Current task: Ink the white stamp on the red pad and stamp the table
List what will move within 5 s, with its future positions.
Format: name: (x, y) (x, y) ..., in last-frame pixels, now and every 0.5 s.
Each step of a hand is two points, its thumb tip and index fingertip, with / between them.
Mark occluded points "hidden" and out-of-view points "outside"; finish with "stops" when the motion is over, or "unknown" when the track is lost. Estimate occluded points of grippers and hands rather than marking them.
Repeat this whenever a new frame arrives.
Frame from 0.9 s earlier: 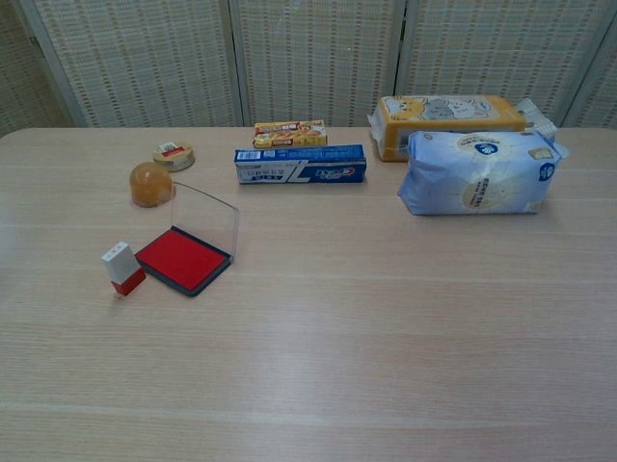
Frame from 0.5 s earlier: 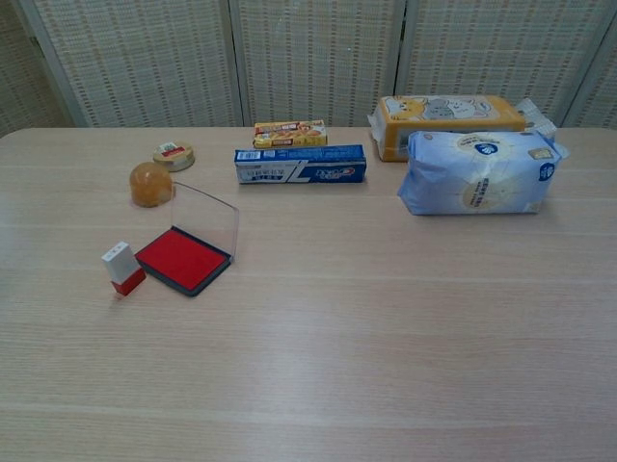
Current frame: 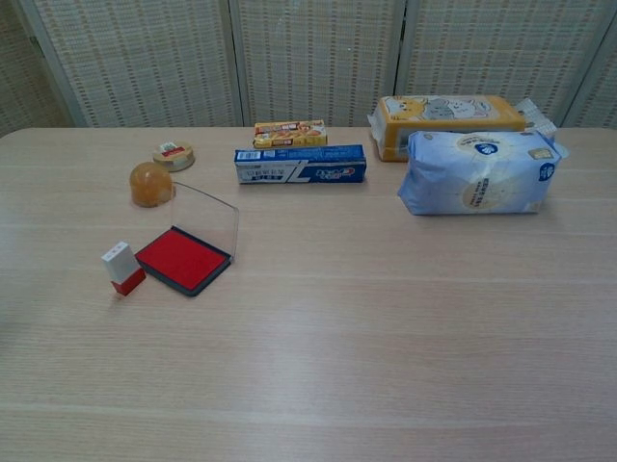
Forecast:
white stamp with red base: (123, 269) (123, 269) (123, 269) (123, 269) (123, 269) (121, 271) (117, 270) (117, 257) (145, 238) (161, 238) (165, 243)
gray and black robot hand: outside (24, 258)/(78, 205) (70, 259)/(119, 214) (84, 271)/(125, 233) (93, 278)/(128, 244) (99, 280)/(124, 249) (100, 278)/(118, 248) (101, 266)/(119, 235) (129, 245)/(147, 215) (147, 243)/(163, 216) (152, 250)/(167, 224)

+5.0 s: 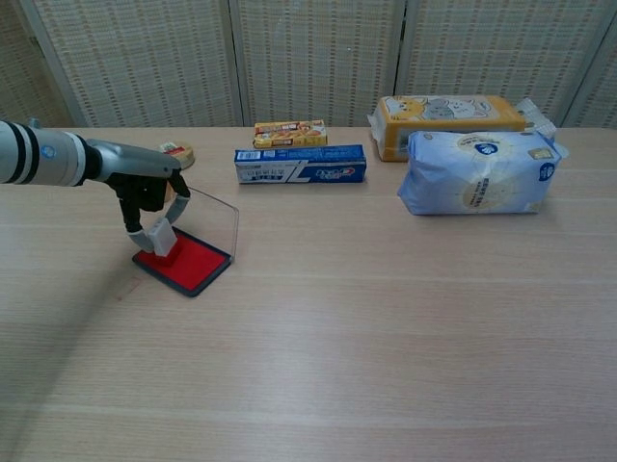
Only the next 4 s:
white stamp with red base: (165, 243) (154, 232) (104, 236) (95, 247) (92, 261) stops
gray and black robot hand: (152, 250)/(167, 224) (139, 239)/(155, 211) (88, 245)/(104, 214) (80, 256)/(94, 225) (77, 270)/(91, 240) (76, 271)/(107, 236) (68, 264)/(118, 216) outside outside

